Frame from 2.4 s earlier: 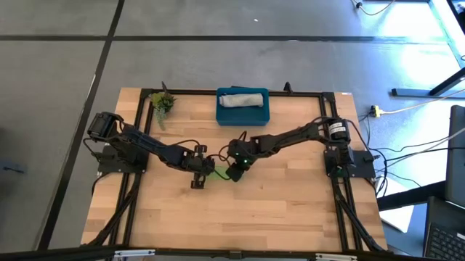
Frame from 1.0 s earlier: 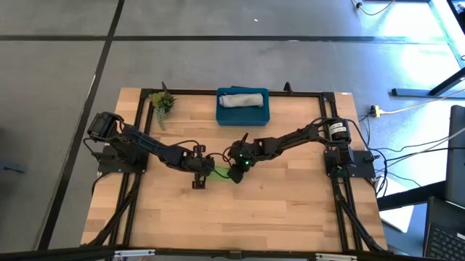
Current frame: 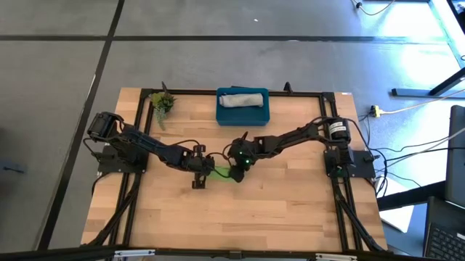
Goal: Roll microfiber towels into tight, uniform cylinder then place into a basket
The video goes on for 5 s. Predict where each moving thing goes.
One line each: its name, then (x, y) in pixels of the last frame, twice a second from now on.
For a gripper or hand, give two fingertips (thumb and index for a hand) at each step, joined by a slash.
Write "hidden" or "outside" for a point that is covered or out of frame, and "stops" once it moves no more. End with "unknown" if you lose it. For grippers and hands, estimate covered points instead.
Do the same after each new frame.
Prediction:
robot's right gripper: (229, 177)/(231, 174) (230, 172)/(231, 167) (231, 190)/(231, 184) (225, 189)/(224, 184) (218, 179)/(218, 173) (218, 181)/(218, 175) (218, 181)/(218, 176) (217, 177)/(218, 171) (216, 178)/(219, 165) stops

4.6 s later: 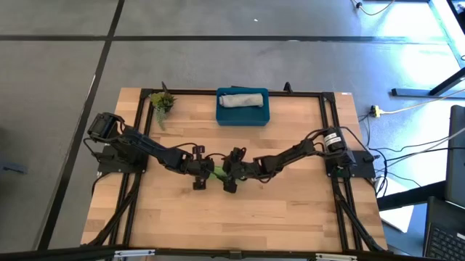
robot's left gripper: (209, 168)/(209, 168) (211, 168)/(211, 168) (212, 169)/(212, 169) (212, 169)/(212, 169) (212, 169)/(212, 169) (212, 169)/(212, 169) (213, 169)/(213, 169) (213, 169)/(213, 169) (213, 169)/(213, 169) (213, 165)/(213, 170) (206, 155)/(206, 161)
robot's right gripper: (217, 177)/(221, 160) (217, 180)/(222, 163) (216, 184)/(221, 167) (217, 186)/(220, 170) (218, 186)/(222, 169) (219, 182)/(223, 169) (221, 177)/(222, 173) stops

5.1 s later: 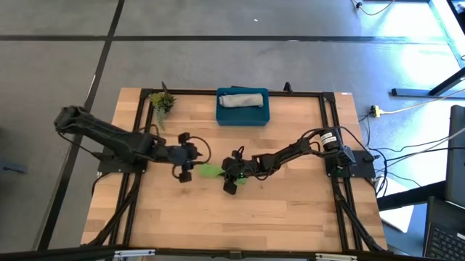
green microfiber towel: (222, 174) (221, 174) (219, 169) (226, 133) (238, 118) (240, 115) stops
human hand: outside outside outside outside outside (262, 260)/(263, 257) (264, 257)/(262, 251) (273, 257)/(262, 245) (275, 257)/(261, 241) outside outside
robot's left gripper: (203, 156)/(203, 162) (195, 162)/(196, 168) (189, 161)/(190, 167) (184, 161)/(184, 167) (184, 161)/(184, 167) (185, 156)/(185, 162) (185, 153)/(186, 159) stops
robot's right gripper: (220, 175)/(220, 173) (217, 175)/(218, 173) (216, 168)/(216, 167) (224, 134)/(225, 133) (237, 109)/(237, 107) (237, 117)/(237, 115) (234, 115)/(234, 113) (237, 111)/(237, 110) (237, 113)/(237, 107) (237, 114)/(236, 104) (238, 108)/(238, 98)

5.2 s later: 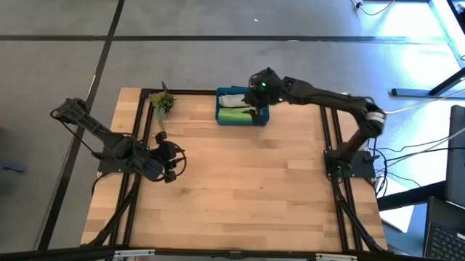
robot's left gripper: (185, 152)/(186, 158) (184, 152)/(184, 154) (176, 155)/(176, 155) (175, 157)/(175, 157) (173, 170)/(173, 170) (172, 177)/(172, 177) (177, 167)/(177, 167) stops
robot's right gripper: (240, 112)/(240, 101) (255, 157)/(249, 145) (255, 170)/(249, 159) (258, 155)/(258, 155) (259, 170)/(259, 170) (269, 177)/(269, 177) (275, 174)/(275, 173) (276, 174)/(276, 173) (277, 174)/(276, 173) (290, 163)/(290, 163) (307, 151)/(307, 150)

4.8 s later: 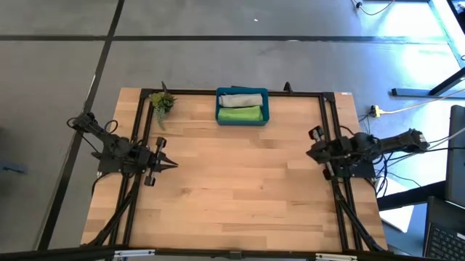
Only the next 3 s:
robot's right gripper: (305, 155)/(305, 154) (292, 156)/(292, 155) stops

